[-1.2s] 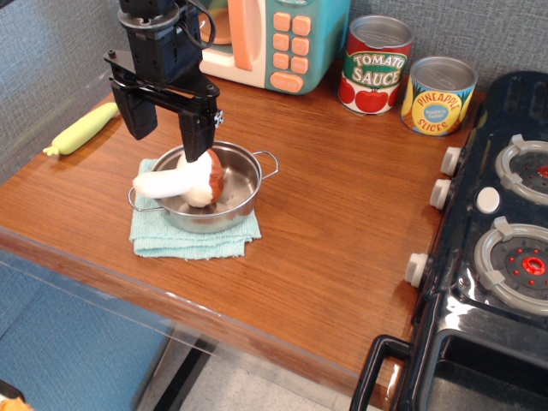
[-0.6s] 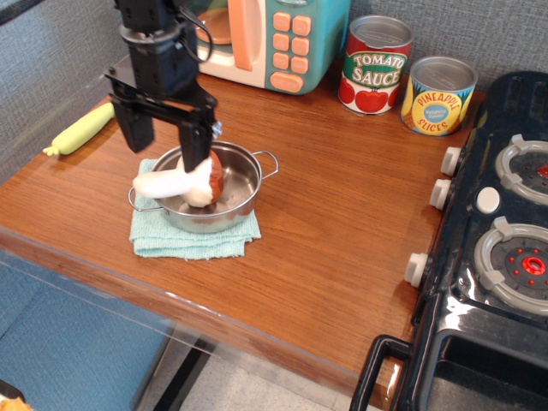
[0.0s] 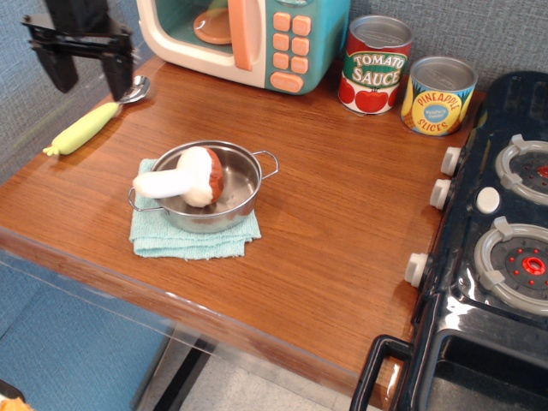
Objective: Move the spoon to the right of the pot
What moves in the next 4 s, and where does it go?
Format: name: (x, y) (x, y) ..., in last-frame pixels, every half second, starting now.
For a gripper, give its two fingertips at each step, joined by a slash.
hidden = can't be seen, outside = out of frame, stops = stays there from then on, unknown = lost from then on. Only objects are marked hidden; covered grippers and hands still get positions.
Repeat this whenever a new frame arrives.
spoon with yellow-green handle: (96, 119) (96, 119) (96, 119) (95, 125) (166, 136) (257, 147) (358, 214) (355, 246) (322, 241)
black robot gripper: (65, 90)/(121, 98) (61, 100)/(112, 110) (74, 118)/(117, 128) (82, 130)/(111, 138) (154, 141)/(181, 150) (243, 153)/(271, 163) (340, 222)/(370, 236) (336, 255)/(368, 270) (304, 250)/(335, 265)

